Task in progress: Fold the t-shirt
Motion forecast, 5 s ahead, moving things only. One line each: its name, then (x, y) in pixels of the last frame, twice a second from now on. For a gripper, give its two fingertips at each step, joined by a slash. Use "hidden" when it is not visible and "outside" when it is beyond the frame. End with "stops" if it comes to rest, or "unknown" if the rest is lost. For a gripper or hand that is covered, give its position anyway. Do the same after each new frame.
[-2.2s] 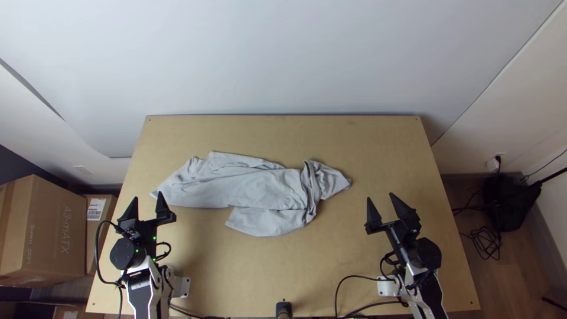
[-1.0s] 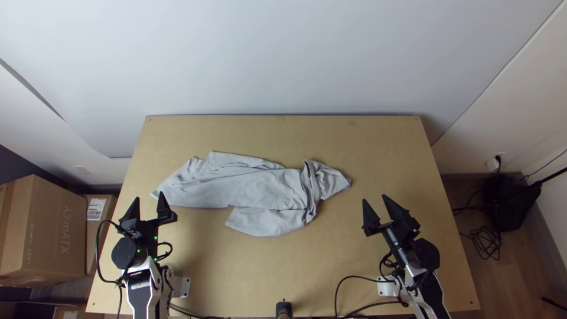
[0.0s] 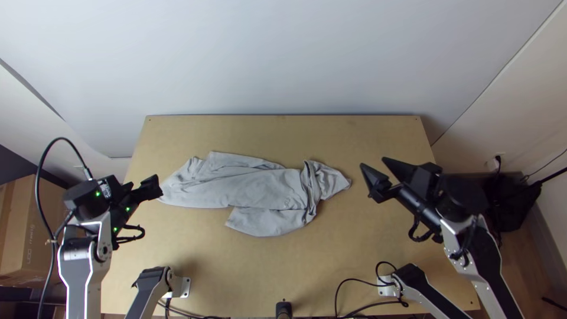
light grey t-shirt: (253, 190) (253, 190) (253, 190) (253, 190) (253, 190) (253, 190) (253, 190) (255, 190) (256, 188) (256, 184) (258, 171)
robot's left gripper: (134, 184)/(162, 176) (143, 188)/(168, 179) (141, 195)/(165, 183) (138, 195)/(161, 183) (133, 197)/(158, 185) (127, 201)/(153, 189) (127, 201)/(153, 189) (135, 204)/(159, 196) (144, 198)/(165, 191) (157, 199)/(178, 193) (136, 174)/(160, 166)
robot's right gripper: (358, 162)/(383, 156) (314, 186)/(335, 184) (279, 214)/(301, 219) (268, 232)/(291, 238) (265, 231)/(288, 236) (262, 229)/(285, 230) (263, 232)/(286, 233) (266, 231)/(289, 231) (269, 224)/(292, 224) (287, 196)/(307, 202) (311, 175)/(330, 181)

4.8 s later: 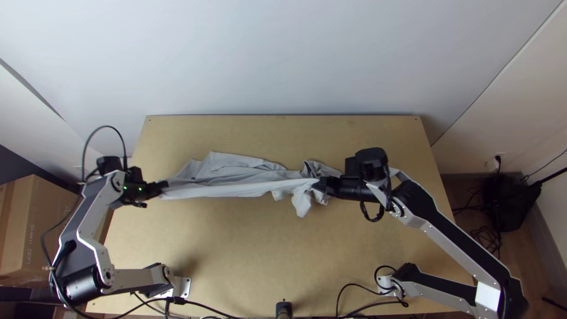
light grey t-shirt: (253, 179) (266, 159) (269, 176) (270, 201) (270, 227) (271, 236) (274, 223) (276, 204) (276, 200) (275, 196) (275, 192)
robot's left gripper: (151, 195)/(173, 188) (120, 140)/(147, 132) (73, 91)/(105, 80) outside/(21, 128) (63, 163)/(99, 159) (147, 182)/(171, 176) (165, 171)/(187, 165) (175, 151)/(196, 145) (173, 133)/(195, 127) (172, 135)/(193, 126) (160, 145)/(184, 136)
robot's right gripper: (303, 180)/(322, 187) (330, 148)/(351, 147) (380, 77)/(413, 70) (492, 113)/(530, 96) (431, 131)/(459, 121) (336, 168)/(358, 165) (323, 151)/(342, 151) (324, 125)/(342, 128) (336, 105)/(354, 111) (373, 116)/(391, 127) (375, 185)/(394, 196)

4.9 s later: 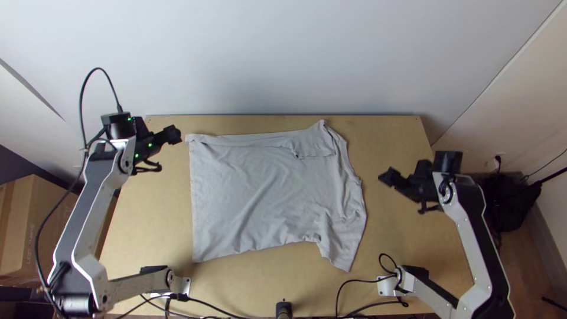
light grey t-shirt: (275, 192) (275, 192) (275, 192) (275, 192) (275, 192) (275, 192) (276, 191) (277, 188) (280, 173) (282, 144) (285, 116)
robot's left gripper: (161, 139)/(184, 130) (163, 170)/(187, 163) (162, 181)/(186, 174) (167, 196)/(191, 191) (179, 234)/(203, 238) (174, 253)/(199, 262) (180, 259)/(204, 269) (190, 248)/(213, 257) (182, 209)/(207, 208) (153, 144)/(176, 140) (104, 81)/(104, 81)
robot's right gripper: (377, 174)/(396, 185) (365, 203)/(385, 214) (354, 213)/(374, 222) (351, 211)/(372, 217) (354, 209)/(376, 215) (355, 204)/(377, 210) (357, 201)/(379, 207) (359, 200)/(382, 206) (370, 178)/(395, 182) (382, 126)/(411, 127) (420, 48)/(457, 50)

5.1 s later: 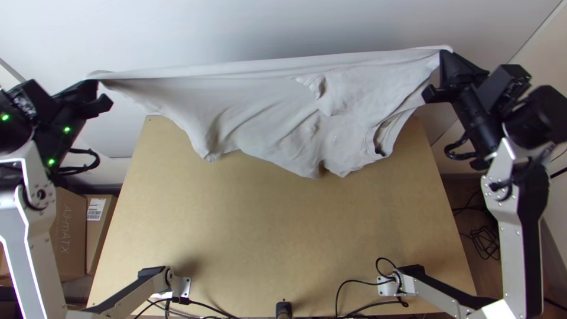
light grey t-shirt: (285, 110) (284, 170) (287, 219) (288, 228) (287, 227) (284, 212) (280, 196) (278, 189) (278, 196) stops
robot's left gripper: (91, 77)/(91, 77) (9, 119)/(9, 119) (79, 155)/(79, 155) (168, 184)/(168, 184) (181, 169)/(181, 169) (187, 142)/(187, 142) (185, 130)/(201, 125) (194, 136)/(194, 136) (182, 158)/(202, 151) (192, 168)/(192, 168) (174, 170)/(194, 163)
robot's right gripper: (428, 43)/(467, 45) (534, 103)/outside (481, 133)/(513, 128) (382, 165)/(407, 166) (358, 148)/(381, 151) (349, 126)/(370, 131) (341, 111)/(360, 117) (340, 117)/(359, 124) (344, 131)/(365, 137) (346, 154)/(366, 159) (363, 152)/(383, 161)

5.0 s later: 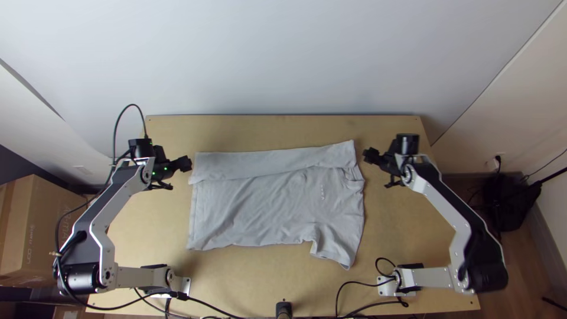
light grey t-shirt: (278, 198) (278, 198) (278, 198) (278, 198) (278, 198) (278, 198) (278, 198) (279, 198) (281, 197) (278, 183) (275, 175)
robot's left gripper: (174, 170)/(194, 163) (161, 171)/(183, 164) (155, 170)/(179, 163) (151, 173)/(175, 167) (164, 198)/(189, 199) (169, 240)/(194, 245) (177, 247)/(200, 255) (183, 241)/(206, 248) (172, 237)/(195, 241) (183, 209)/(183, 209) (187, 175)/(187, 175)
robot's right gripper: (363, 152)/(383, 161) (378, 188)/(400, 200) (359, 226)/(382, 234) (346, 238)/(369, 244) (341, 243)/(364, 247) (341, 244)/(364, 248) (341, 243)/(365, 246) (345, 240)/(369, 245) (358, 230)/(381, 239) (359, 202)/(382, 207) (349, 173)/(371, 178)

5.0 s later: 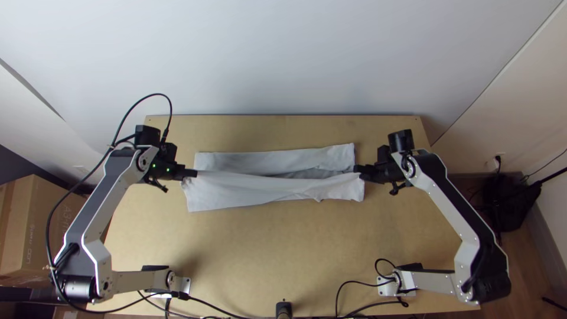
light grey t-shirt: (275, 175) (275, 174) (275, 174) (275, 174) (275, 174) (267, 175) (253, 177) (236, 177) (257, 176) (267, 175) (270, 175)
robot's left gripper: (187, 175)/(187, 175) (193, 161)/(193, 161) (190, 160)/(210, 159) (176, 163)/(191, 155) (191, 176)/(204, 168) (206, 175)/(220, 170) (158, 190)/(172, 180) (175, 167)/(192, 160) (230, 154)/(251, 151) (274, 154)/(295, 153) (295, 148)/(316, 148)
robot's right gripper: (349, 173)/(371, 178) (339, 153)/(360, 158) (335, 139)/(355, 144) (349, 129)/(362, 142) (358, 124)/(367, 141) (359, 123)/(368, 139) (361, 127)/(369, 144) (362, 128)/(370, 144) (363, 132)/(372, 149) (362, 148)/(371, 164) (337, 165)/(350, 175)

